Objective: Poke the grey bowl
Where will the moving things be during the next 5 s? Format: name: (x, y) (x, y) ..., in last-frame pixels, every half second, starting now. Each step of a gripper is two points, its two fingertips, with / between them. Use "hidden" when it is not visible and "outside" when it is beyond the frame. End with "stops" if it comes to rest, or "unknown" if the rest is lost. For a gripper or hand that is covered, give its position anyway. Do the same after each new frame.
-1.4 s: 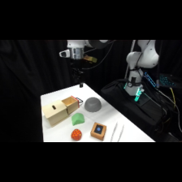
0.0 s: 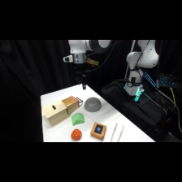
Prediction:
gripper: (80, 84)/(85, 88) (83, 83)/(87, 88) (87, 83)/(91, 88) (91, 83)/(95, 87) (94, 83)/(98, 87) (95, 83)/(99, 88) (97, 87)/(97, 87) (98, 88)/(98, 88) (99, 89)/(99, 89) (97, 91)/(97, 91) (94, 93)/(94, 93)

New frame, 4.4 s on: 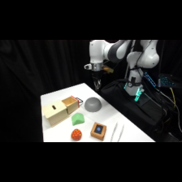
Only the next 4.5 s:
gripper: (97, 90)/(97, 90) (95, 93)/(95, 93) (94, 95)/(94, 95) (95, 97)/(95, 97) (95, 99)/(95, 99) (95, 100)/(95, 100) (96, 100)/(96, 100) (95, 98)/(95, 98) (91, 95)/(91, 95) (89, 93)/(90, 95)

